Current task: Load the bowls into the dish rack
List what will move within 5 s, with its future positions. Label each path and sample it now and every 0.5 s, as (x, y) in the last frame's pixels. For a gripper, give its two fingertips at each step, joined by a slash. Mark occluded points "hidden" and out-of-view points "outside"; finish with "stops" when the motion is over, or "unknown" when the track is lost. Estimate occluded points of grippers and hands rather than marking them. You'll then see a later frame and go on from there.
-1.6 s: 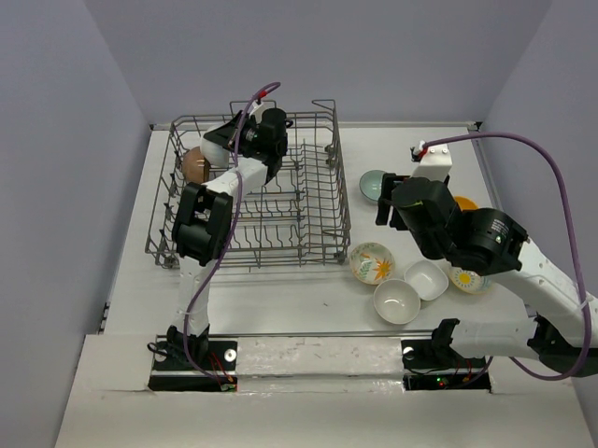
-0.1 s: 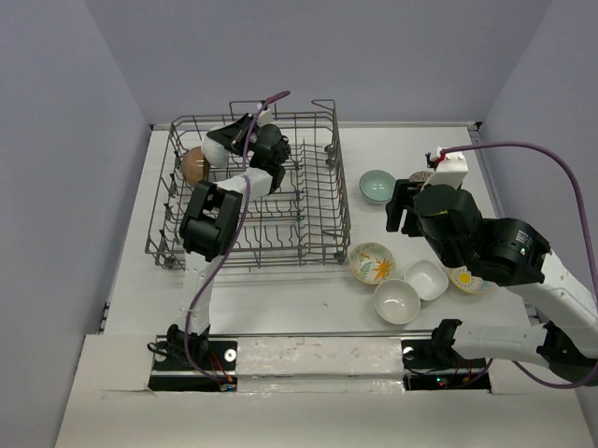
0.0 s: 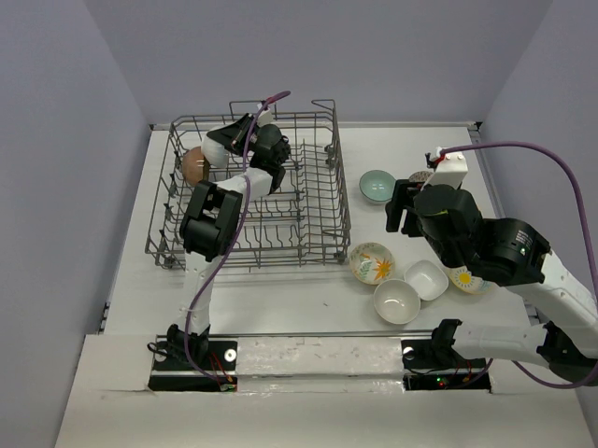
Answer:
white round bowl: (216, 149) (217, 148) (219, 147) (217, 146) (217, 146) (217, 146) (217, 146) (218, 148) (218, 157) (219, 166) (218, 167)
brown bowl: (195, 165) (195, 165) (195, 165) (195, 165) (195, 165) (195, 165) (195, 166) (192, 170) (188, 176) (184, 182) (183, 183)
robot's left gripper: (208, 137)/(208, 137) (212, 135)/(212, 135) (211, 134)/(212, 134) (210, 133)/(210, 134) (210, 134)/(210, 134) (210, 134)/(211, 134) (212, 134)/(212, 134) (215, 138)/(215, 139) (217, 155)/(218, 157) stops
robot's right gripper: (388, 203)/(417, 202) (387, 206)/(416, 204) (390, 209)/(419, 206) (389, 212)/(418, 208) (389, 214)/(417, 210) (388, 216)/(416, 211) (391, 216)/(419, 212) (392, 218)/(419, 213) (385, 221)/(413, 216) (370, 221)/(401, 213) (338, 197)/(368, 190)

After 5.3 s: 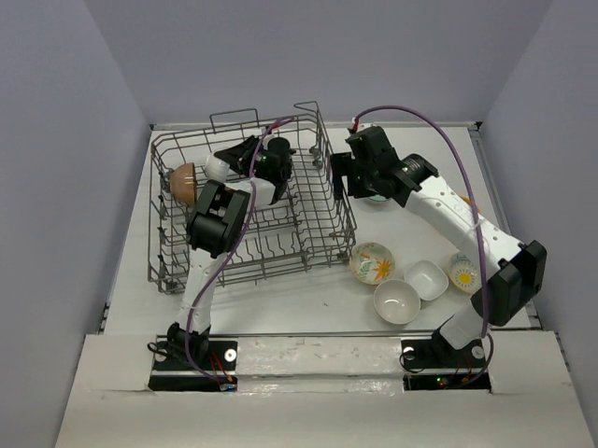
white round bowl: (218, 168) (218, 168) (218, 168) (222, 168) (220, 167) (219, 166) (222, 166) (224, 166) (225, 170) (227, 168) (230, 167)
robot's left gripper: (215, 155)/(216, 157) (216, 155)/(216, 157) (214, 155)/(215, 157) (216, 152)/(217, 155) (215, 152)/(216, 155) (217, 156)/(218, 160) (222, 157)/(224, 163) (228, 160)/(230, 167) (228, 166)/(231, 173) (239, 165)/(239, 174) (240, 163)/(240, 173)
robot's right gripper: (336, 191)/(364, 187) (330, 189)/(340, 187) (336, 194)/(338, 194) (338, 195)/(345, 196) (334, 186)/(341, 190) (331, 183)/(340, 188) stops

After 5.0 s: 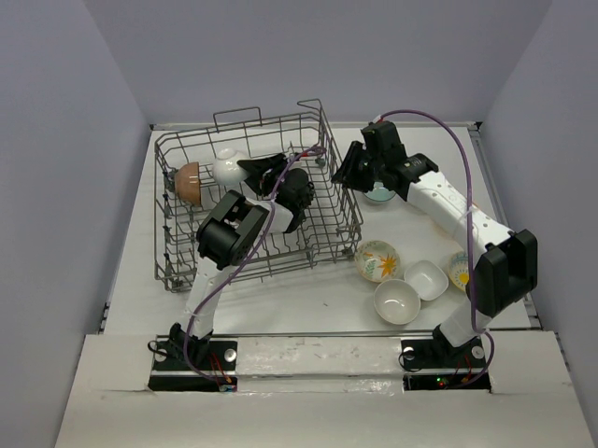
white round bowl: (230, 167) (230, 166) (227, 163) (229, 171) (232, 181) stops
robot's left gripper: (240, 163)/(240, 173) (240, 163)/(240, 172) (238, 160)/(238, 169) (241, 160)/(241, 168) (236, 158)/(238, 170) (228, 148)/(233, 170) (218, 146)/(228, 166) (212, 105)/(248, 111) (213, 156)/(241, 160) stops

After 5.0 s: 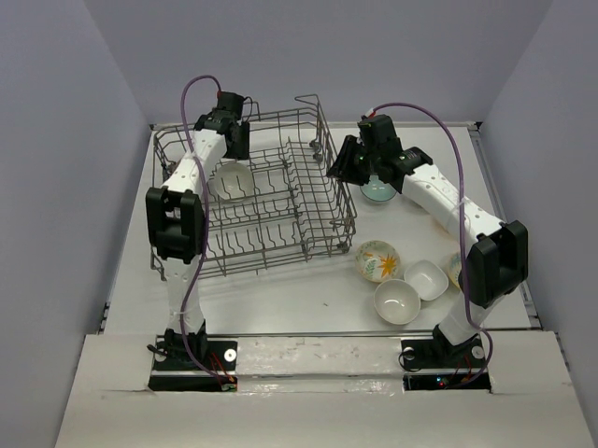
robot's left gripper: (215, 157)/(239, 159) (221, 162)/(243, 163) (223, 163)/(244, 164) (225, 169)/(245, 171) (225, 170)/(246, 172) (223, 171)/(245, 173) (219, 175)/(241, 178) (220, 178)/(241, 182) (207, 164)/(230, 166) (211, 182)/(231, 184) (216, 182)/(225, 183)

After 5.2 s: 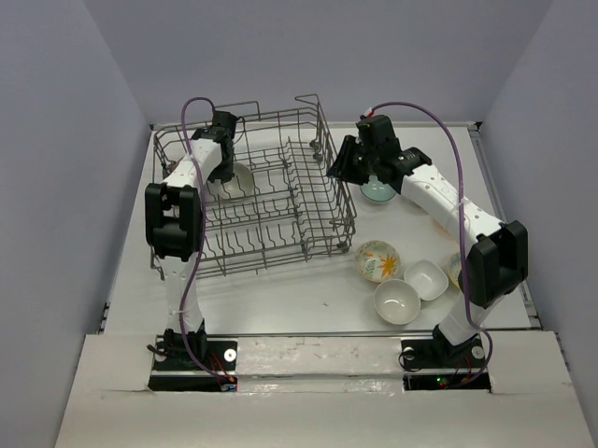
white round bowl: (232, 182) (233, 180) (233, 178) (232, 178) (230, 180) (230, 179) (231, 178) (234, 175) (236, 162) (238, 151) (244, 157)
robot's left gripper: (216, 182)/(223, 183) (217, 181)/(223, 181) (220, 162)/(220, 162) (213, 158)/(225, 158) (214, 169)/(228, 170) (209, 170)/(223, 171) (215, 176)/(224, 176) (220, 179)/(221, 179) (214, 162)/(215, 162) (215, 153)/(216, 153) (225, 158)/(225, 158)
robot's right gripper: (327, 174)/(335, 177) (327, 174)/(335, 177) (327, 174)/(335, 177) (327, 174)/(335, 177) (328, 174)/(335, 177) (328, 174)/(335, 177) (328, 174)/(335, 177) (328, 174)/(335, 176) (328, 174)/(335, 176) (328, 174)/(336, 176) (337, 171)/(346, 173)

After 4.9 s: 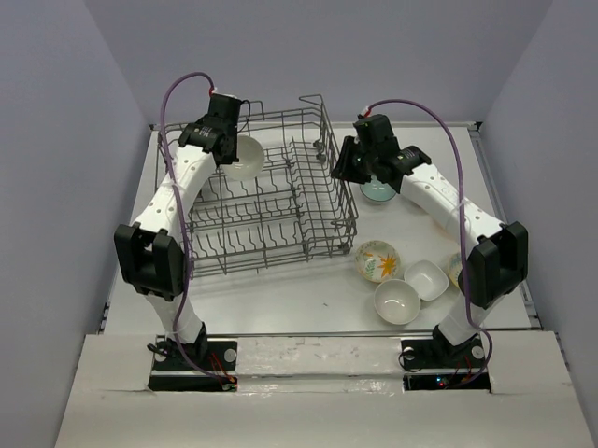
white round bowl: (242, 158) (251, 155) (265, 156) (273, 161) (274, 164) (272, 161) (270, 153) (262, 150) (263, 153) (259, 153) (253, 154)
robot's left gripper: (221, 159)/(222, 159) (230, 155)/(230, 155) (243, 155)/(243, 156) (252, 159)/(252, 159) (254, 162)/(254, 162) (253, 159)/(253, 159) (248, 152)/(260, 154) (239, 147)/(243, 147) (238, 148)/(240, 148) (235, 146)/(236, 146) (232, 149)/(234, 149)
robot's right gripper: (334, 173)/(341, 175) (346, 150)/(365, 153) (305, 147)/(327, 144) (296, 154)/(315, 151) (289, 155)/(305, 152) (296, 156)/(297, 155) (293, 149)/(294, 149) (282, 152)/(283, 152) (278, 159)/(280, 159) (274, 161)/(276, 161) (267, 156)/(282, 159)

